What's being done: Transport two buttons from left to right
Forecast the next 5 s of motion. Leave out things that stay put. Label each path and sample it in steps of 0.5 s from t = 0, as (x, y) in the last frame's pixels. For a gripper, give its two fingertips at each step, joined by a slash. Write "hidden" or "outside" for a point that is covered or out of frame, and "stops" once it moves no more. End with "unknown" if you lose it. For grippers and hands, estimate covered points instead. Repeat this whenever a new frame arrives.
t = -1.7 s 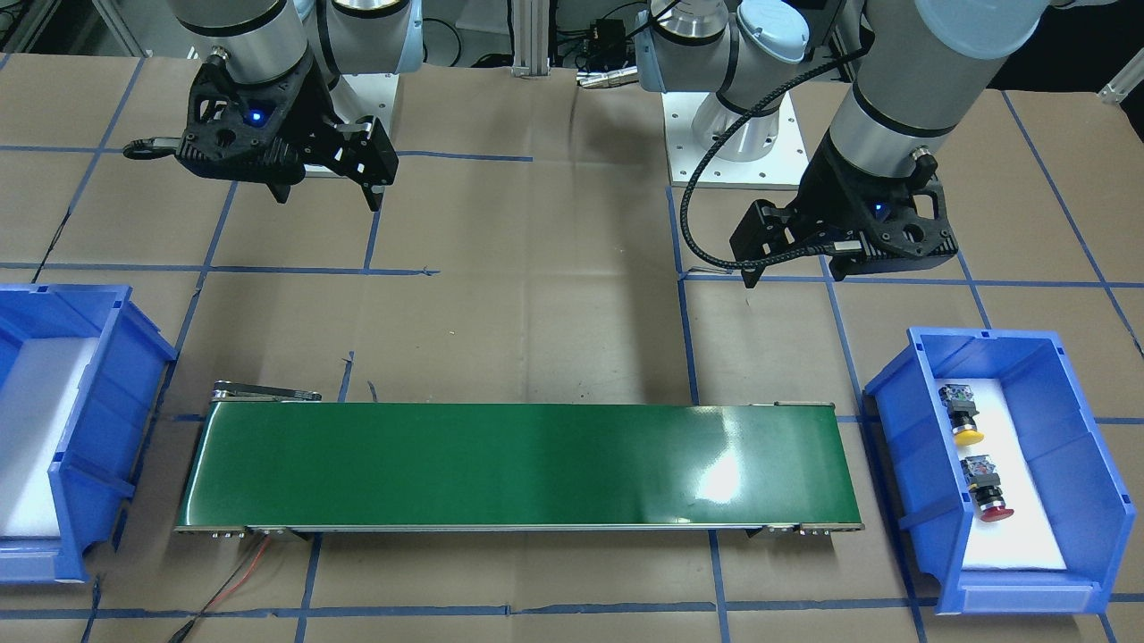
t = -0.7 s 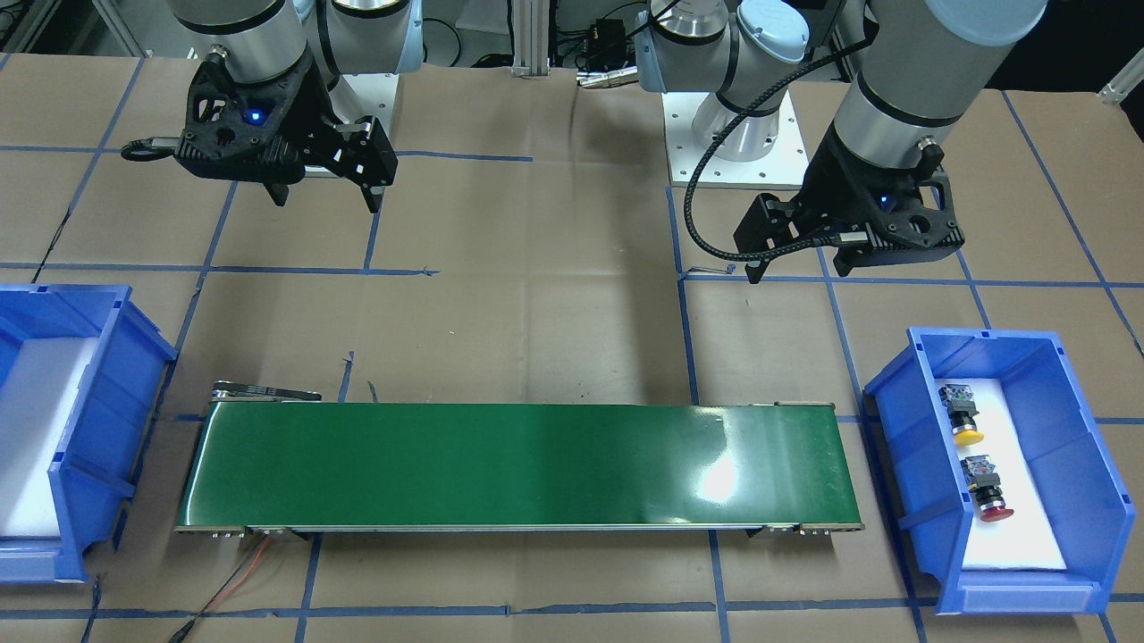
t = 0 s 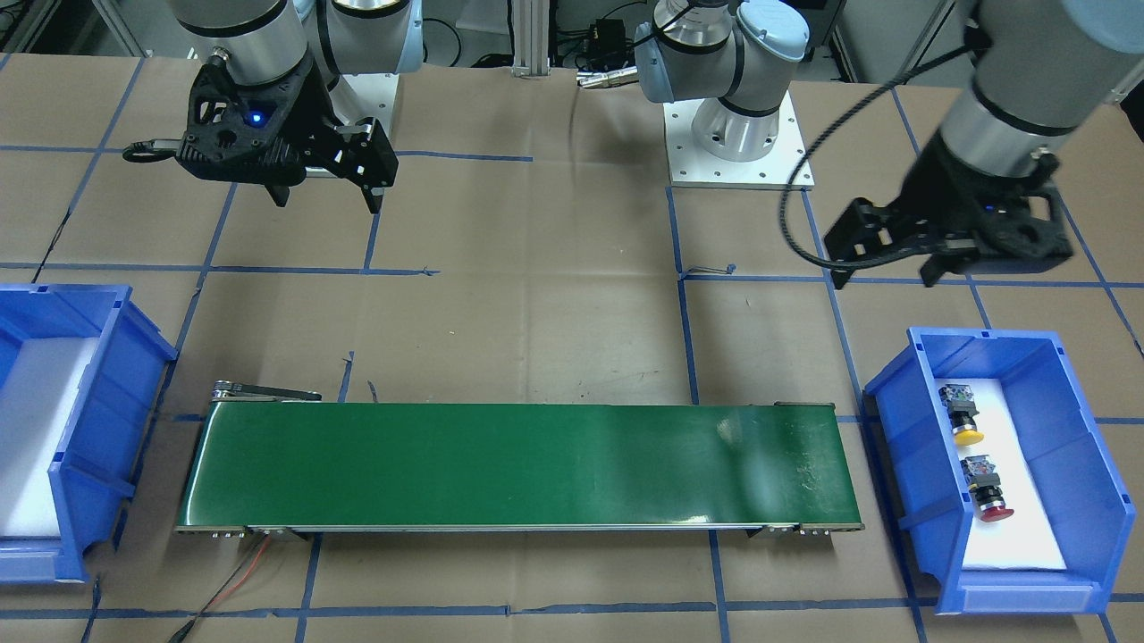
yellow push button: (962, 414) (962, 414) (962, 414) (962, 414) (962, 414) (962, 414) (962, 414) (962, 414) (984, 400) (1014, 380) (990, 379)
robot's left gripper: (920, 282)/(838, 283) (1036, 290)/(958, 287) (1083, 308)/(1010, 304) (1067, 367)/(998, 364) (1026, 398)/(962, 396) (999, 412)/(938, 410) (989, 416)/(929, 414) (974, 420)/(939, 419) (1006, 420)/(977, 420) (1044, 380)/(1012, 380) (1009, 386)/(978, 386)

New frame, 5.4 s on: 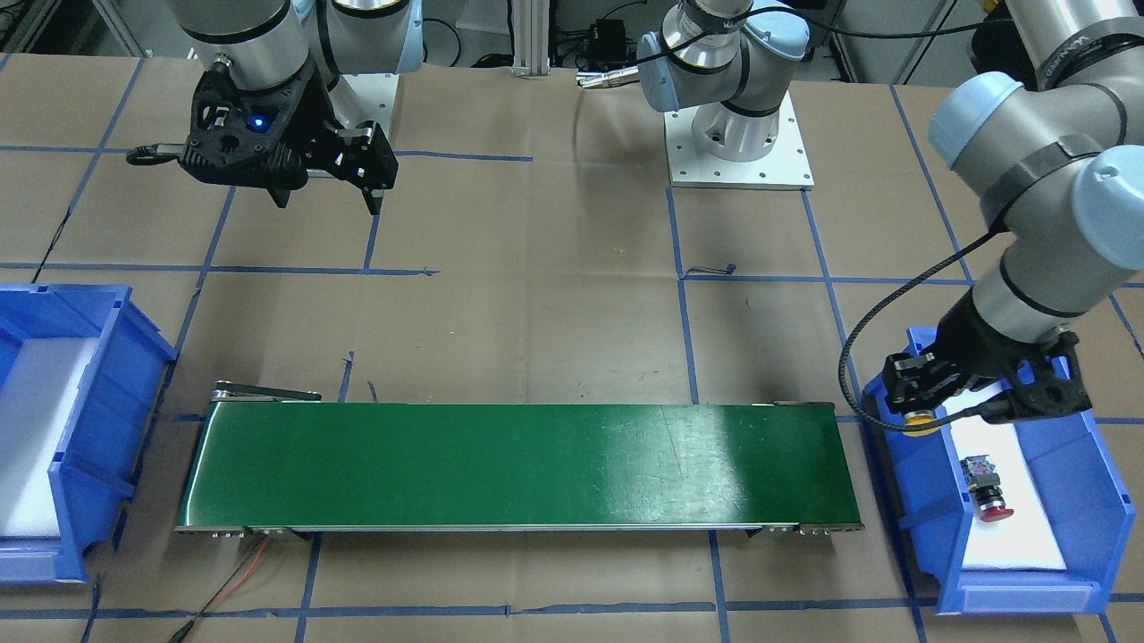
yellow push button: (915, 398) (838, 432) (777, 458) (763, 461) (746, 463) (727, 463) (708, 463) (689, 463) (671, 463) (652, 463) (634, 463)
robot's left gripper: (923, 402)/(892, 406) (819, 425)/(789, 430) (790, 458)/(761, 463) (804, 455)/(752, 464) (833, 430)/(762, 442) (857, 359)/(781, 370) (902, 362)/(824, 373) (989, 382)/(913, 389) (1073, 402)/(996, 402) (1092, 435)/(1018, 433) (1066, 463)/(996, 461)

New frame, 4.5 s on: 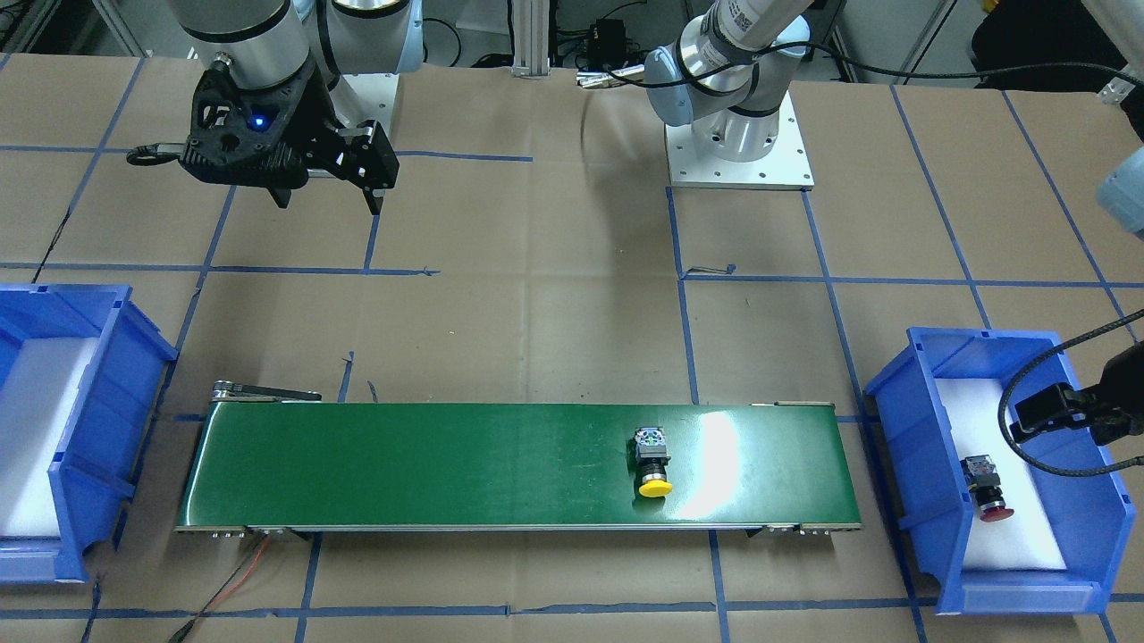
yellow push button: (652, 463) (634, 463) (616, 463) (596, 463) (577, 463) (557, 463) (537, 463) (516, 463) (496, 463) (476, 463) (456, 463)
red push button: (985, 488) (985, 488) (985, 488) (999, 484) (1019, 479) (1039, 474) (1029, 439) (1007, 395) (886, 397) (821, 420) (796, 458)
robot's left gripper: (1092, 435)/(1018, 433) (1066, 463)/(996, 461) (1030, 480)/(964, 479) (1012, 482)/(949, 481) (993, 488)/(962, 488) (1027, 484)/(998, 484) (1062, 414)/(1029, 412) (1008, 397)/(973, 392) (880, 398)/(846, 392) (815, 417)/(783, 413) (798, 459)/(767, 455)
robot's right gripper: (376, 209)/(291, 202) (376, 209)/(292, 202) (376, 209)/(292, 202) (376, 209)/(292, 202) (376, 209)/(292, 203) (373, 209)/(288, 203) (370, 222)/(285, 215) (371, 274)/(285, 267) (376, 336)/(290, 330) (383, 399)/(301, 391) (385, 412)/(304, 404)

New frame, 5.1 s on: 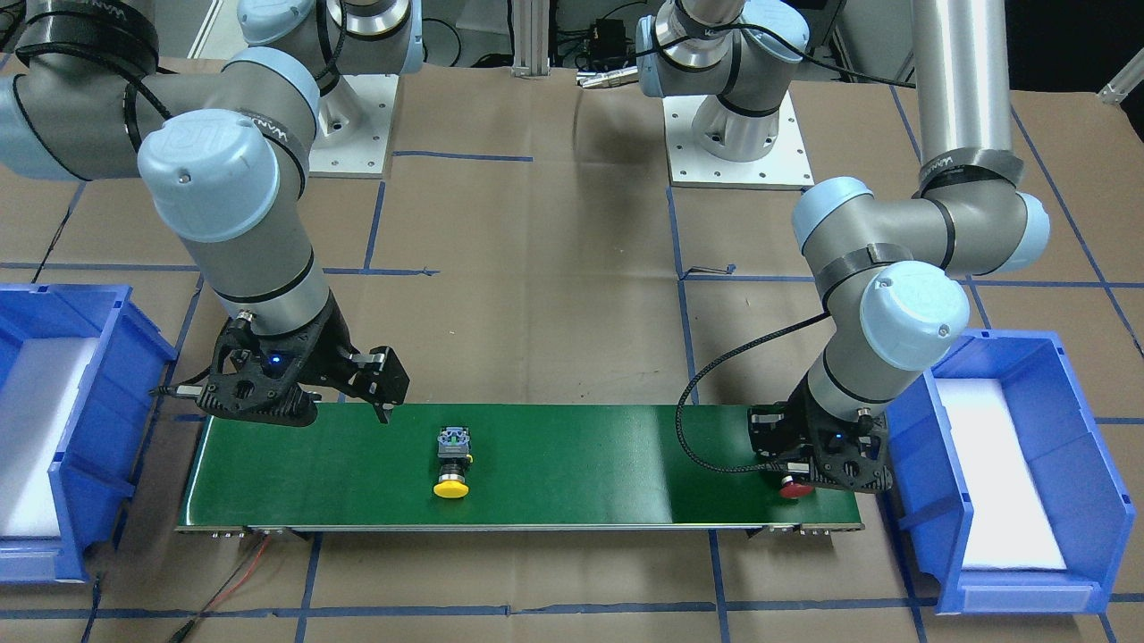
yellow push button: (452, 463) (431, 463) (411, 463) (391, 463) (363, 458) (307, 439) (251, 420) hidden hidden hidden (61, 368)
red push button: (792, 464) (777, 467) (759, 468) (738, 468) (718, 468) (698, 468) (678, 468) (659, 468) (641, 468) (622, 468) (602, 468)
robot's left gripper: (796, 461)/(766, 457) (802, 467)/(760, 462) (832, 444)/(758, 434) (856, 356)/(775, 346) (845, 285)/(760, 274) stops
robot's right gripper: (385, 413)/(305, 405) (380, 415)/(301, 407) (378, 423)/(301, 413) (385, 453)/(312, 443) (389, 473)/(317, 464) (372, 476)/(330, 470) (308, 452)/(281, 449) (116, 400)/(84, 397) outside (28, 389)/outside (70, 390)/(45, 390)

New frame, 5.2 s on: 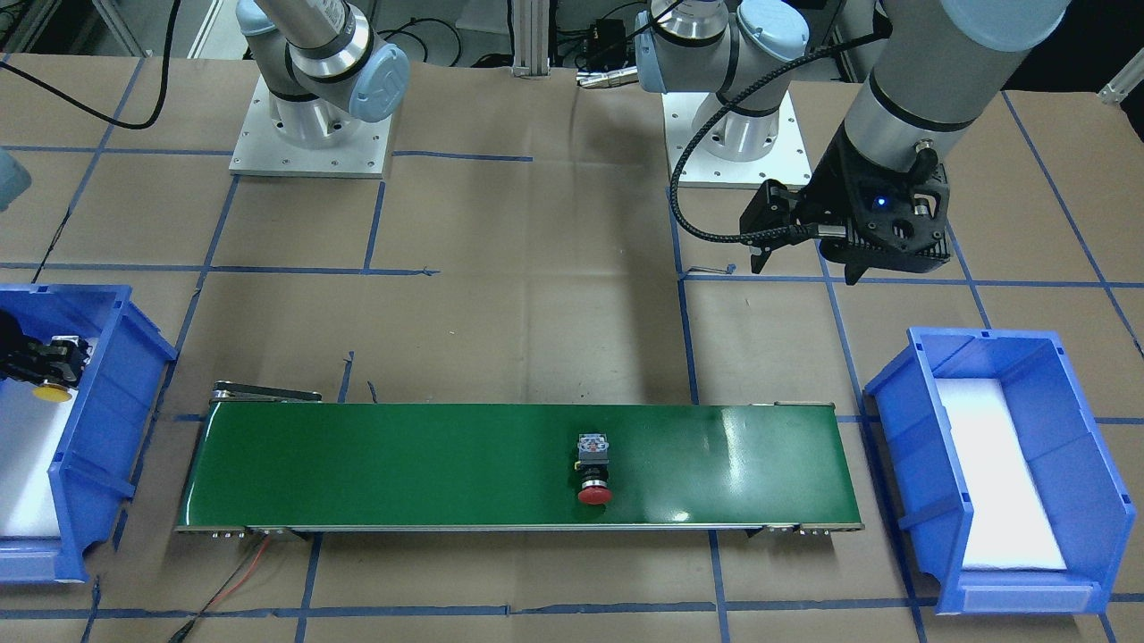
red push button: (594, 468) (573, 468) (553, 468) (534, 468) (514, 468) (496, 468) (477, 468) (458, 468) (438, 468) (418, 468) (398, 468)
robot's right gripper: (79, 384)/(54, 385) (89, 380)/(63, 380) (92, 380)/(36, 380) (34, 388)/outside (6, 378)/outside (114, 354)/(18, 343) (262, 333)/(169, 319) (284, 329)/(193, 317) (295, 335)/(206, 322) (336, 359)/(255, 352) (351, 422)/(275, 415)

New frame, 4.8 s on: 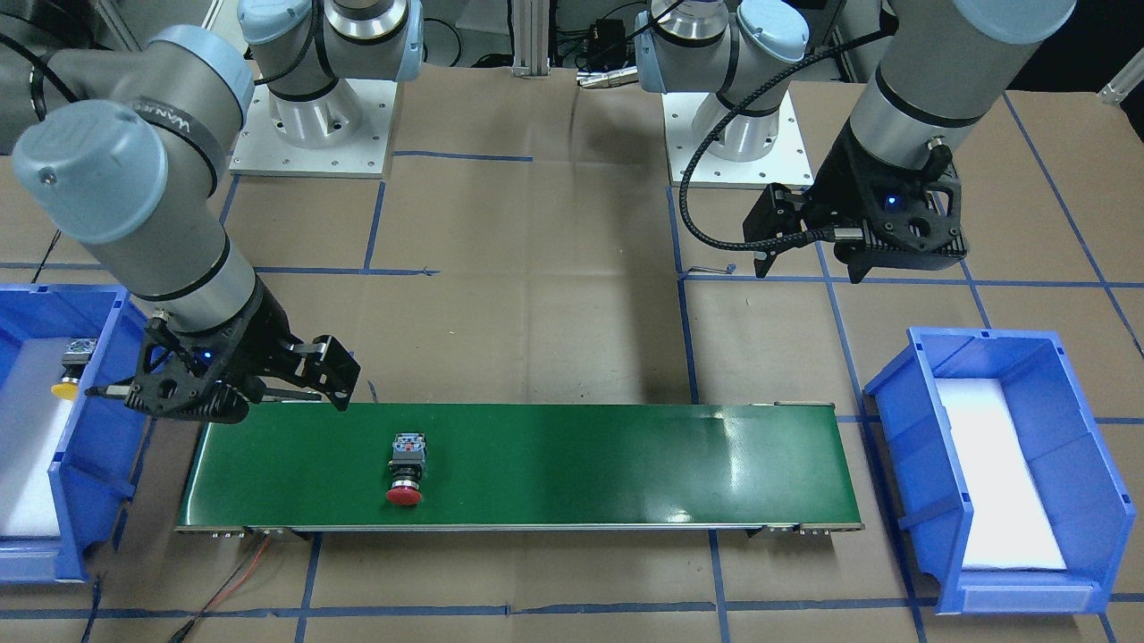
red push button: (406, 468) (386, 468) (370, 468) (355, 468) (343, 468) hidden hidden hidden hidden (15, 462) (23, 468)
robot's right gripper: (344, 399)/(266, 393) (363, 443)/(289, 437) (380, 464)/(308, 458) (385, 470)/(319, 465) (357, 460)/(324, 457) (234, 440)/(198, 437) (22, 416)/outside outside (5, 447)/outside (47, 460)/(13, 461) (54, 462)/(18, 464)

